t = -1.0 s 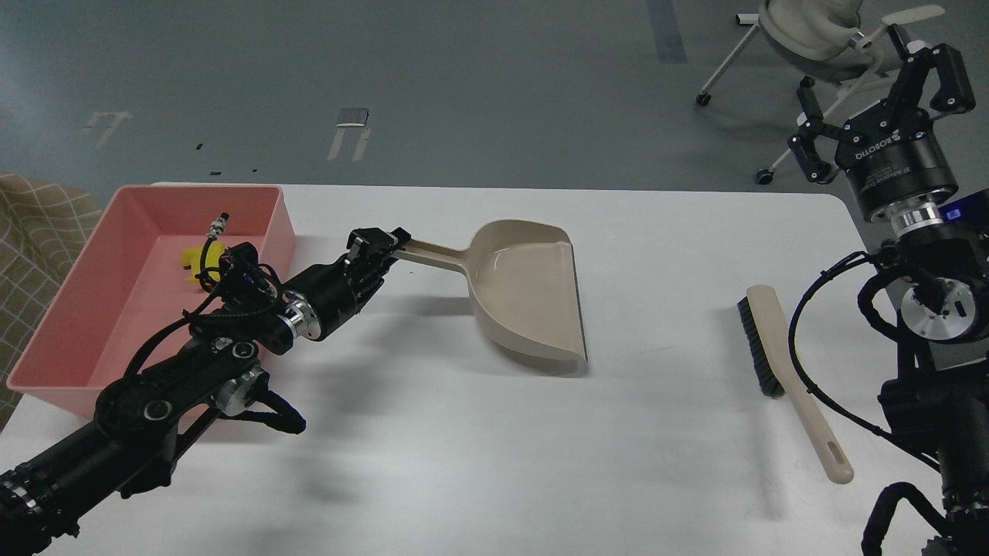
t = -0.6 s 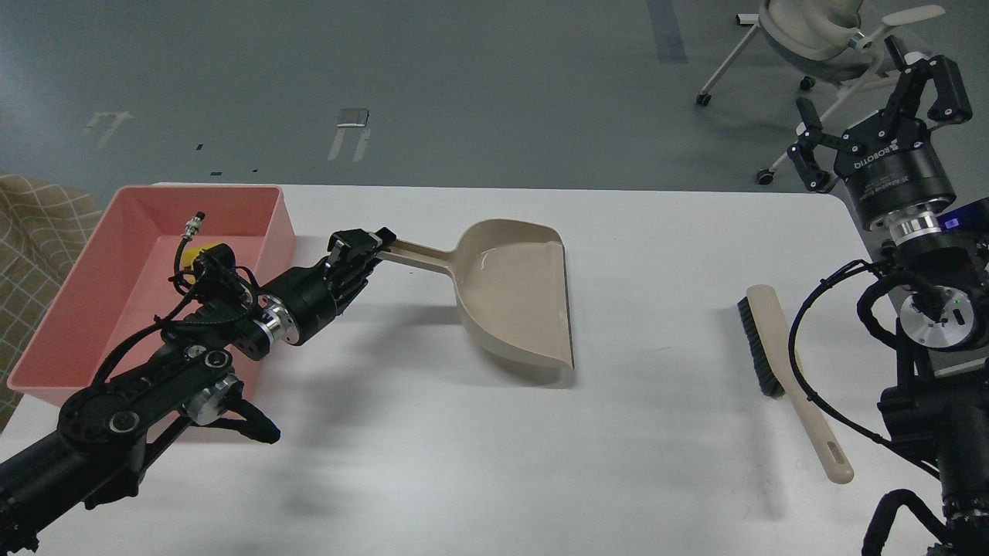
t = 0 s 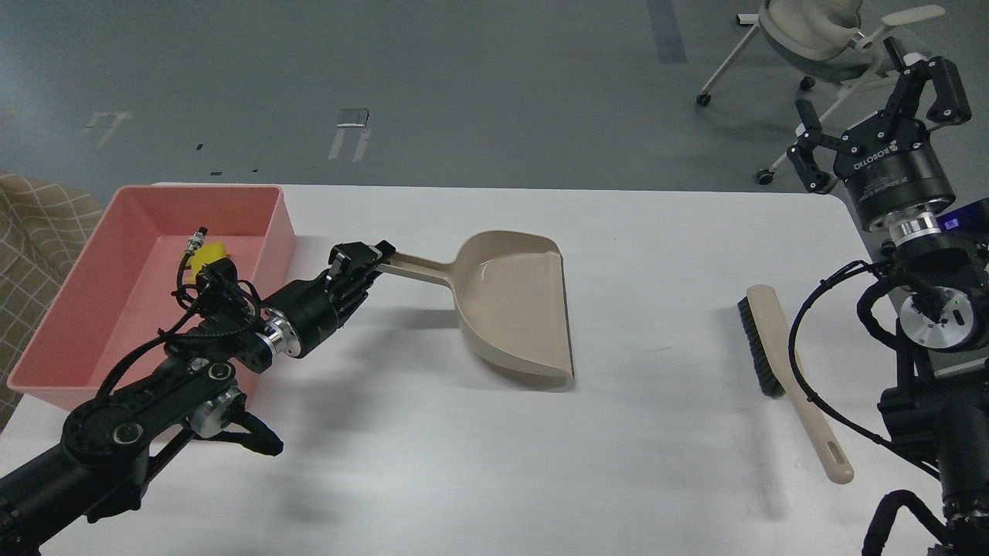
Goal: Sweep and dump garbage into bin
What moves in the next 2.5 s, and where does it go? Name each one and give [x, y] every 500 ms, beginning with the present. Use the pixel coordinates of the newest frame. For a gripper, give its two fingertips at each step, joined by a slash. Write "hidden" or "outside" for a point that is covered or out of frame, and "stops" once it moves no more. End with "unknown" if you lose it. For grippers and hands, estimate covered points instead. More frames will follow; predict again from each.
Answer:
robot's left gripper: [389, 249]/[386, 259] [383, 248]/[375, 276] [359, 247]/[347, 284] [323, 201]/[310, 240] [262, 56]/[275, 113] [252, 12]/[286, 71]
robot's right gripper: [894, 40]/[809, 95] [892, 47]/[808, 102] [891, 52]/[808, 106] [889, 64]/[807, 117] [887, 51]/[805, 106] outside/[798, 40]

